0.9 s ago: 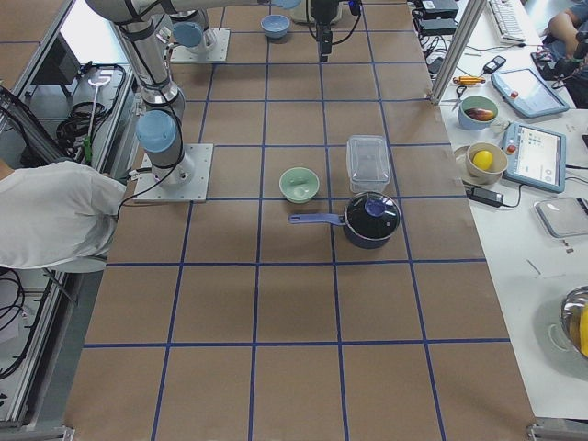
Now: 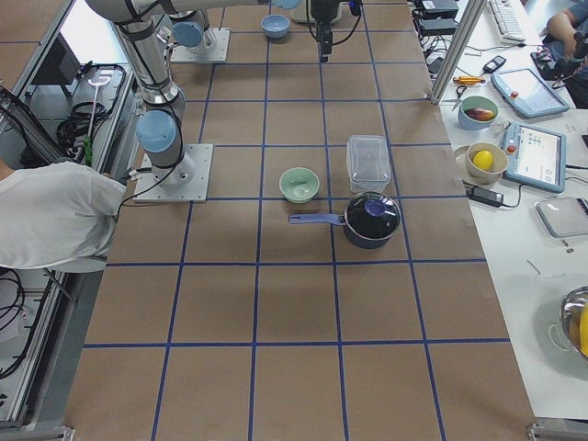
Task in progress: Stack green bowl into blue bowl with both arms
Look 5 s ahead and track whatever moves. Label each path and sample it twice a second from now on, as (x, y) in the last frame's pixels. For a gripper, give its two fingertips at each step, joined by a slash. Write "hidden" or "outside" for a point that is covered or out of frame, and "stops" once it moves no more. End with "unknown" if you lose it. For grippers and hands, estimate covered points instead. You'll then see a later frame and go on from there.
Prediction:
blue bowl: (276, 26) (276, 26) (276, 26) (276, 26) hidden hidden (324, 54) (327, 68) (330, 83) stops
green bowl: (299, 185) (299, 185) (299, 185) (299, 185) (299, 185) (299, 185) (299, 185) (299, 185) (299, 185) (302, 168) (307, 146)
left gripper: outside outside (276, 34)/(276, 29) (275, 35)/(275, 31) outside outside (324, 58)/(324, 55) (327, 74)/(327, 70) (329, 91)/(329, 86) outside outside
right gripper: (323, 62)/(324, 54) (324, 62)/(325, 55) (324, 63)/(325, 56) (324, 67)/(325, 59) (326, 78)/(327, 69) (328, 98)/(329, 90) (317, 165)/(321, 158) (309, 186)/(312, 178) (300, 202)/(302, 194) (304, 188)/(304, 182) (309, 165)/(309, 161)

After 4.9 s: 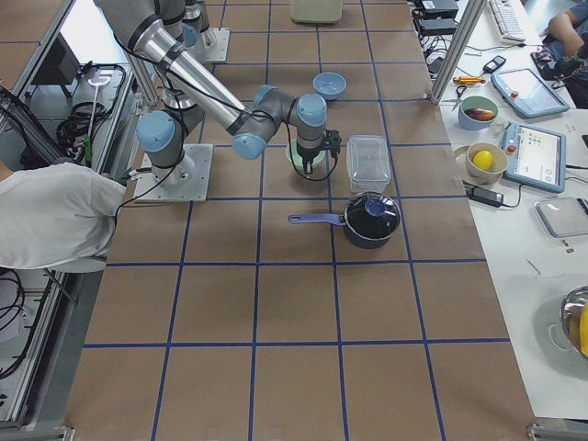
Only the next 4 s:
green bowl: (305, 152) (317, 106) (326, 84) (331, 76) (331, 78) stops
right gripper: (308, 173)/(308, 168) (315, 121)/(316, 117) (321, 98)/(322, 94) (326, 87)/(327, 84) (327, 88)/(328, 84) (328, 89)/(330, 84) (326, 78)/(330, 72) (323, 56)/(326, 50) (310, 61)/(313, 53)

